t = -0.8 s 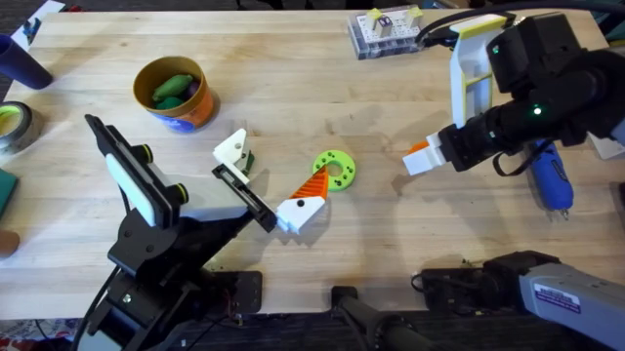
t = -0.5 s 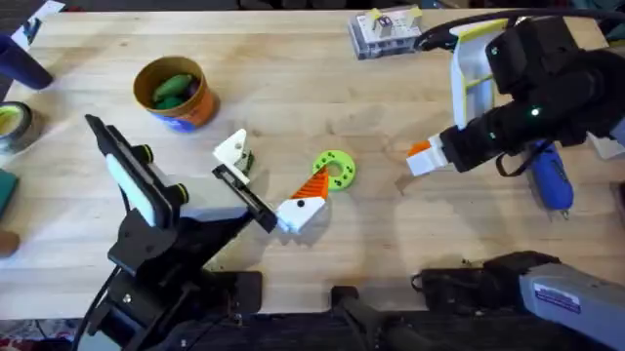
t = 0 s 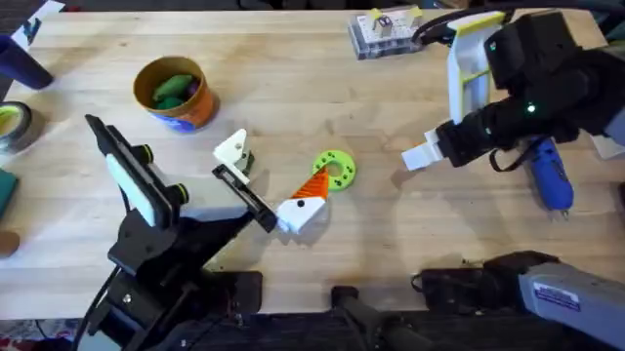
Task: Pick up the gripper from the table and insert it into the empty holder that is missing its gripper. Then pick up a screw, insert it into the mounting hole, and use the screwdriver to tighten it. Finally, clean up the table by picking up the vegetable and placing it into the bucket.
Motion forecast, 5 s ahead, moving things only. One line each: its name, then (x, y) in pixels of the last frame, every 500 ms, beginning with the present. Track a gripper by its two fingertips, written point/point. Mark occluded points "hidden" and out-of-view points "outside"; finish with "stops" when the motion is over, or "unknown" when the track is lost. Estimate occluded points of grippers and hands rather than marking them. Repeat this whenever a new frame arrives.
orange gripper finger: hidden (421, 156) (411, 147) (391, 133) (335, 113) (306, 130) (295, 143) (288, 150) (282, 149) (275, 147) (270, 145)
robot's left gripper: (284, 134)/(326, 167) (284, 134)/(326, 167) (284, 134)/(326, 167) (284, 134)/(326, 167) (285, 135)/(327, 168) (302, 145)/(338, 186) (304, 146)/(340, 189) (303, 146)/(339, 188) (300, 144)/(337, 185) (292, 139)/(331, 175) (288, 137)/(329, 171)
robot's right gripper: (408, 160)/(437, 146) (418, 160)/(426, 157) (425, 157)/(425, 157) (398, 137)/(398, 137) (345, 110)/(345, 110) (318, 134)/(318, 134) (310, 145)/(310, 145) (305, 151)/(305, 151) (297, 147)/(297, 147) (287, 148)/(287, 148) (285, 143)/(285, 143)

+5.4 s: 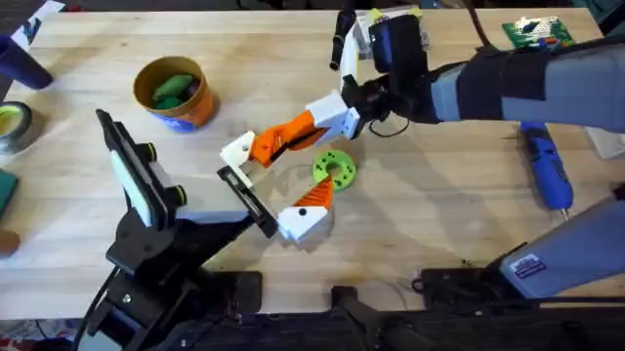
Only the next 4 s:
orange gripper finger: (273, 143) (269, 142) (272, 140) (266, 138) (264, 141) (261, 143) stops
robot's left gripper: (294, 140)/(332, 177) (288, 136)/(328, 171) (291, 138)/(331, 174) (287, 136)/(328, 170) (277, 132)/(320, 161) (293, 139)/(332, 176) stops
robot's right gripper: (287, 139)/(287, 139) (281, 143)/(281, 143) (284, 134)/(284, 134) (276, 139)/(276, 139) (266, 136)/(266, 136) (274, 138)/(274, 138) (266, 146)/(266, 146) (263, 146)/(263, 146) (258, 143)/(259, 146)

